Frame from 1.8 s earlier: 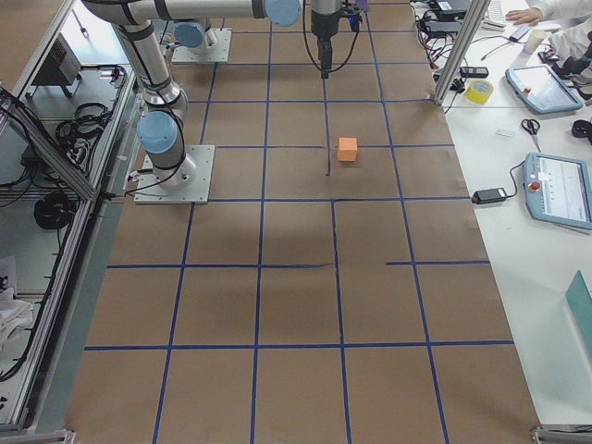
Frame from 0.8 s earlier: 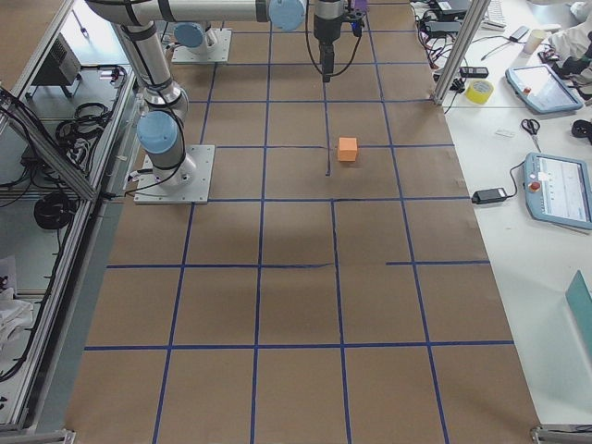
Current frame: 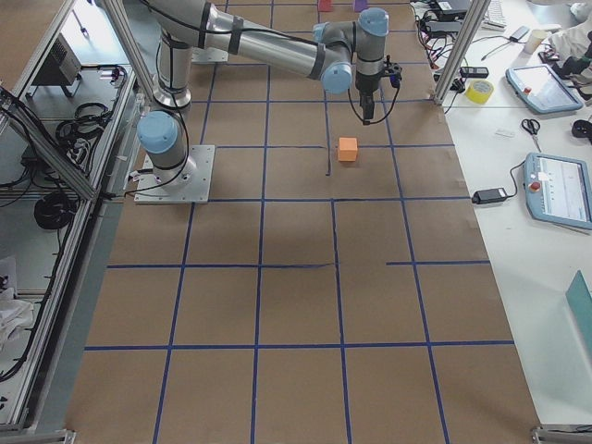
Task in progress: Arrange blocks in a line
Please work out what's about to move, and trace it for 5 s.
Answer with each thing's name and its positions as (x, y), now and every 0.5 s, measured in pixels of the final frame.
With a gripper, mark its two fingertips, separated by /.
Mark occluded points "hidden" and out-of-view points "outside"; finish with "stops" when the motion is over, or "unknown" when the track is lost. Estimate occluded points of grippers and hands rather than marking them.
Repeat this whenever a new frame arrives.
orange block: (347, 149) (347, 149) (347, 149) (349, 146) (351, 142) (352, 131) (351, 103) (348, 85) (344, 87) (341, 89) (338, 90)
robot's right gripper: (363, 106)/(366, 124) (364, 133)/(367, 150) (357, 138)/(359, 156) (348, 141)/(351, 158) (348, 145)/(350, 156) (354, 125)/(356, 135) (349, 95)/(350, 105) (350, 80)/(349, 89) (343, 84)/(343, 92) (340, 86)/(340, 95) (339, 87)/(339, 96)

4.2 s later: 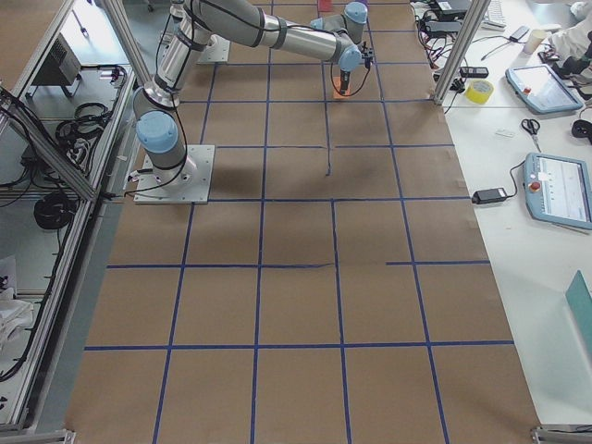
orange block: (342, 88) (340, 89) (338, 90) (337, 91) (337, 91) (337, 91) (337, 91) (337, 91) (337, 91) (339, 81) (345, 57)
robot's left gripper: outside outside outside outside outside (340, 15)/(344, 26) (342, 53)/(342, 67) (337, 74)/(336, 88) (337, 83)/(336, 98) (339, 88)/(338, 101) (346, 79)/(346, 87)
robot's right gripper: (342, 85)/(342, 94) (340, 87)/(340, 95) (338, 88)/(338, 96) (338, 84)/(338, 98) (347, 75)/(347, 91) (346, 65)/(347, 83) (322, 59)/(323, 77) stops

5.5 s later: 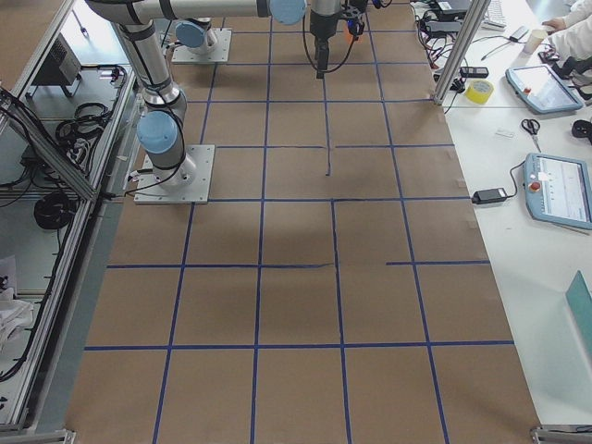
robot's left gripper: (352, 34)/(355, 41) (346, 3)/(348, 9) outside outside outside/(342, 2) (341, 2)/(341, 7) stops

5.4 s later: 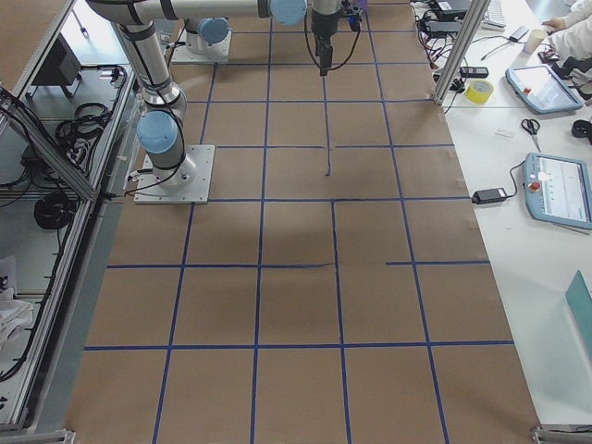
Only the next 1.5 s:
robot's left gripper: outside/(343, 5) outside outside outside

